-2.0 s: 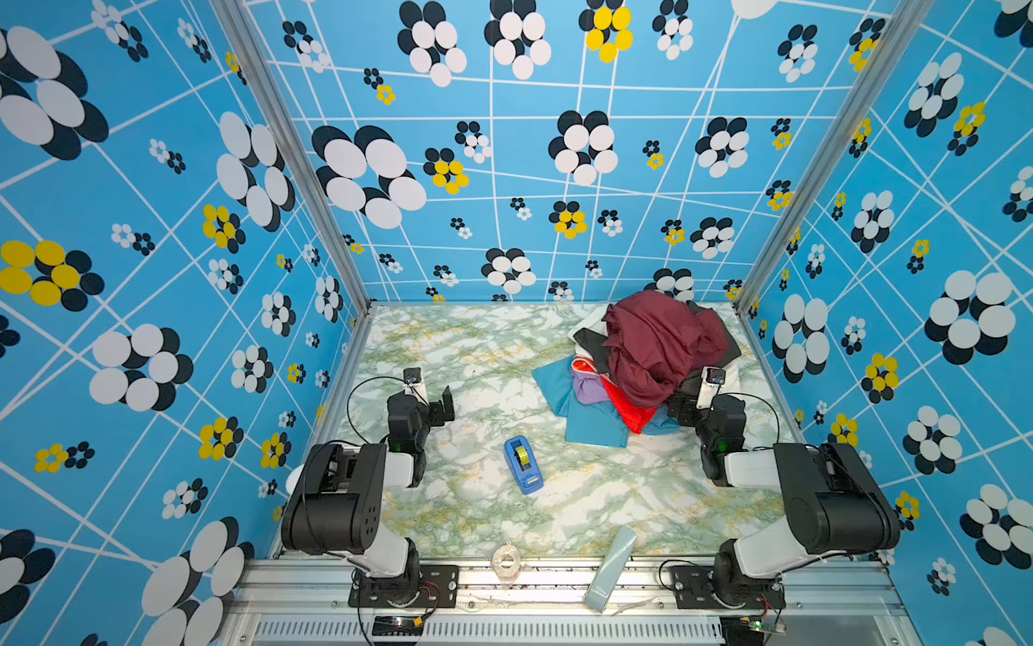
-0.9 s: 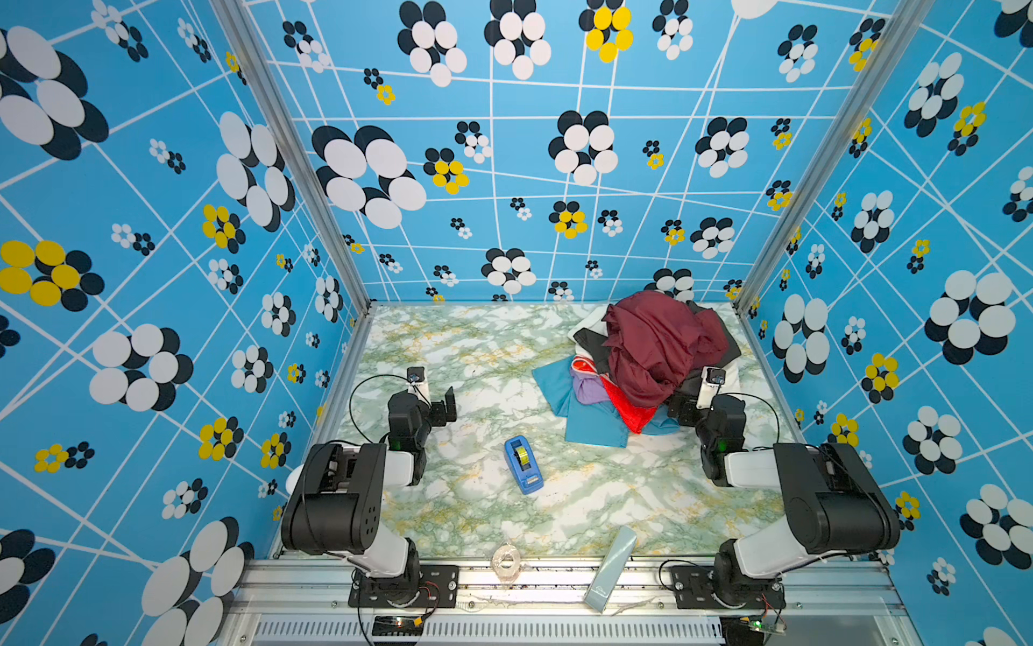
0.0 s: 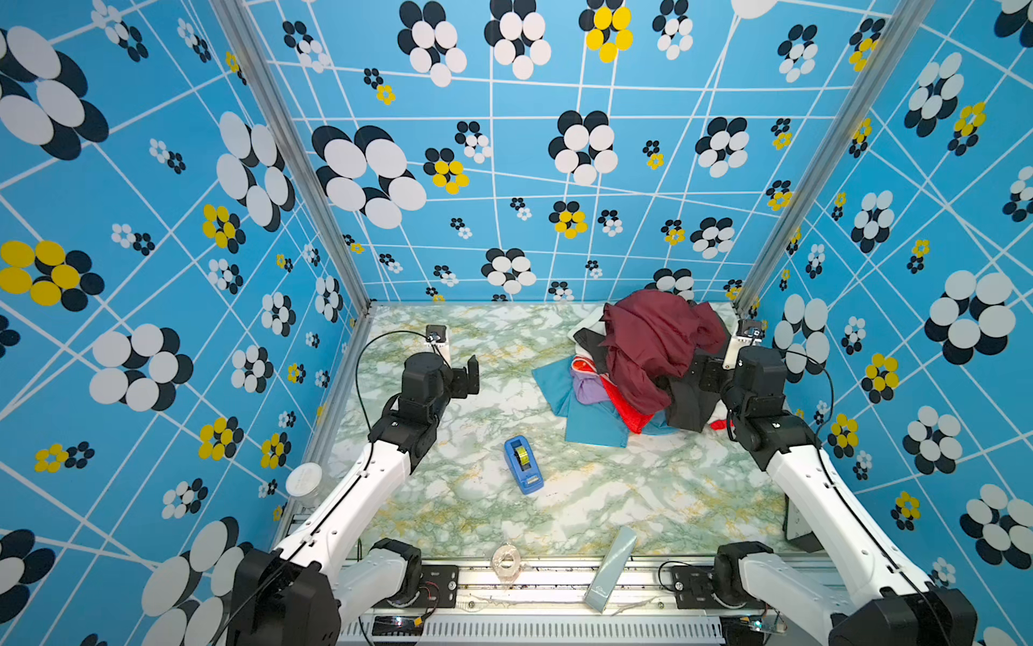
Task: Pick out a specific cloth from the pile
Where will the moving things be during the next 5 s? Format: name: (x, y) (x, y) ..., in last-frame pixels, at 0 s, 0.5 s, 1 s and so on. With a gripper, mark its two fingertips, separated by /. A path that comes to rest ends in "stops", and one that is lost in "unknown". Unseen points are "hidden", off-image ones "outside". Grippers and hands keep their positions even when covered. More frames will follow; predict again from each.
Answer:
robot's left gripper: (430, 356)/(473, 359) (451, 375)/(493, 377) (457, 380)/(498, 383) (455, 383)/(497, 385) stops
robot's right gripper: (696, 351)/(743, 358) (633, 354)/(675, 350) (553, 357)/(578, 347) (565, 365)/(584, 354) (571, 368)/(588, 358) (572, 374)/(589, 363) (570, 366)/(586, 357) (578, 364)/(581, 362) (588, 349)/(589, 349) (593, 332)/(594, 332) (588, 308)/(589, 307)

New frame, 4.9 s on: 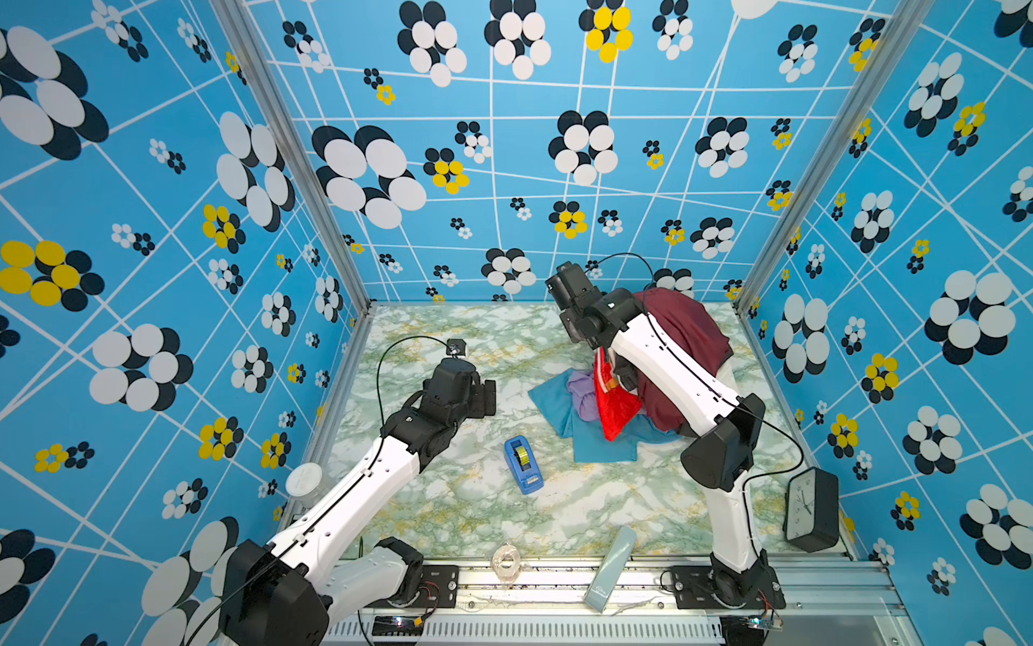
red and white rainbow-striped top: (618, 392) (596, 386) (576, 378) (573, 378) (571, 378) (571, 378) (571, 378) (568, 373) stops
maroon cloth: (676, 354) (667, 363) (652, 370) (644, 376) (641, 376) (642, 378) (642, 380) (646, 376) (647, 372) stops
dark grey cloth: (662, 371) (646, 375) (633, 376) (626, 378) (623, 376) (623, 376) (623, 376) (623, 381) stops
teal cloth: (596, 418) (584, 425) (573, 430) stops
robot's left gripper: (448, 385)/(490, 386) (448, 387)/(490, 388) (467, 375)/(507, 374) (528, 351)/(560, 353) (552, 347)/(583, 355) (557, 342)/(575, 346) (566, 340)/(567, 340) stops
robot's right gripper: (590, 312)/(591, 312) (577, 303)/(578, 302) (570, 293)/(571, 293) (564, 308)/(565, 307) (568, 309)/(569, 309) (570, 316)/(571, 315) (563, 318)/(584, 313) (570, 339)/(595, 335) (566, 363)/(586, 361) (574, 361)/(575, 361) (589, 356)/(590, 356)

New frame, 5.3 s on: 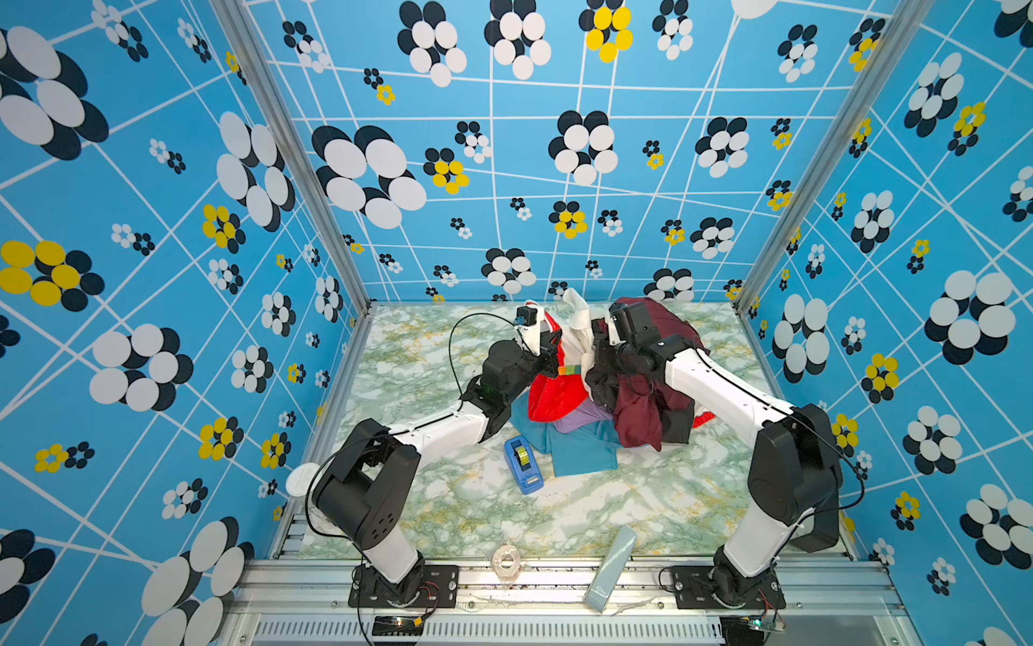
red and white rainbow-striped top: (566, 362) (558, 344) (527, 315) (493, 306) (430, 289) (378, 324) (444, 333) (456, 337) (451, 357) (446, 371) (442, 382)
maroon cloth: (657, 368) (660, 368) (657, 343) (649, 326) (647, 321) (647, 321) (649, 322) (654, 325) (664, 327) (670, 328) (675, 330)
dark grey cloth: (633, 384) (636, 384) (627, 347) (616, 329) (613, 328) (614, 328) (617, 330) (622, 333) (633, 339) (639, 345) (643, 350)
lavender cloth: (581, 412) (579, 407) (604, 422) (631, 419) (638, 418) (643, 420) (647, 422) (656, 425) (670, 429) (677, 431) (682, 433)
teal cloth: (573, 433) (575, 436) (632, 447) (666, 432) (669, 428) (674, 431) (677, 433) (685, 437) (699, 440) (705, 442) (709, 445)
cream cloth: (587, 341) (597, 333) (600, 345) (593, 347) (586, 351) (580, 354) (581, 356) (585, 357) (597, 360) (604, 361) (609, 362)
robot's left gripper: (559, 330)/(561, 330) (547, 300)/(549, 301) (500, 248)/(502, 248) (454, 223)/(456, 223) (377, 178)/(380, 178) (373, 192)/(376, 192) (414, 193)/(416, 193) (422, 262)/(423, 262) (404, 280)/(406, 280) (410, 303)/(412, 303) (398, 322)/(438, 322)
robot's right gripper: (599, 358)/(600, 358) (604, 363)/(605, 363) (611, 373)/(613, 373) (616, 380)/(617, 380) (619, 382)/(621, 382) (620, 382)/(622, 382) (622, 383)/(624, 384) (628, 387)/(630, 387) (646, 388)/(648, 388) (652, 389)/(653, 390) (652, 393)/(656, 394)

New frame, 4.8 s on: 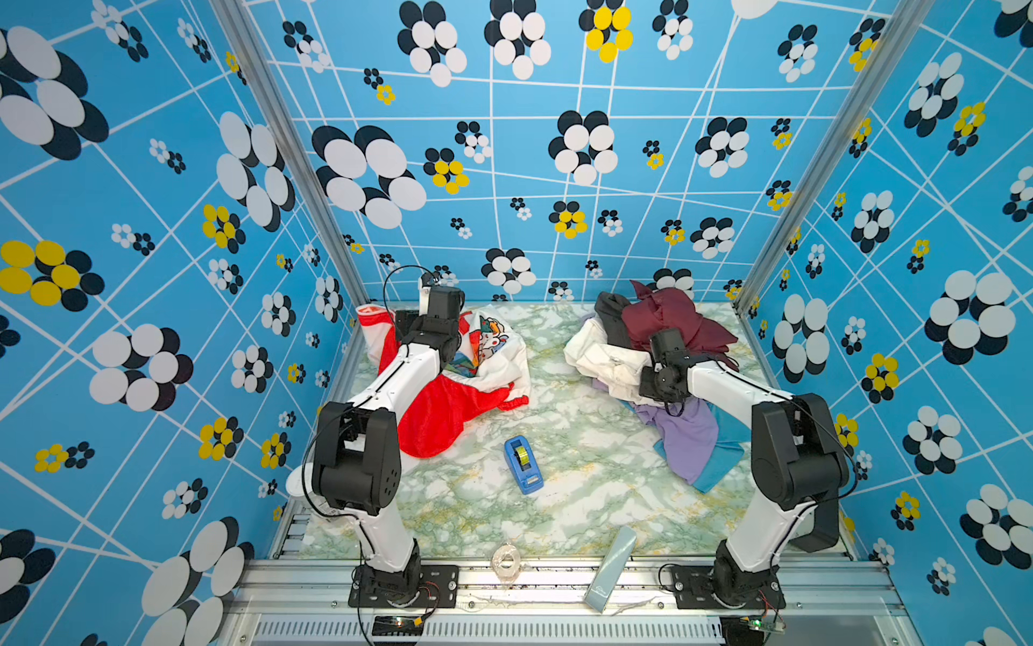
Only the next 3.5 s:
robot's left gripper: (399, 318)/(435, 317) (393, 305)/(439, 301) (391, 333)/(443, 331) (415, 395)/(457, 398) (407, 381)/(448, 382) (409, 386)/(450, 388) (414, 394)/(452, 395) (417, 386)/(454, 387)
robot's right gripper: (653, 391)/(654, 392) (643, 394)/(664, 399) (645, 382)/(684, 392) (672, 396)/(715, 400) (689, 391)/(730, 400) (684, 389)/(724, 397) (681, 388)/(720, 395) (678, 385)/(718, 391)

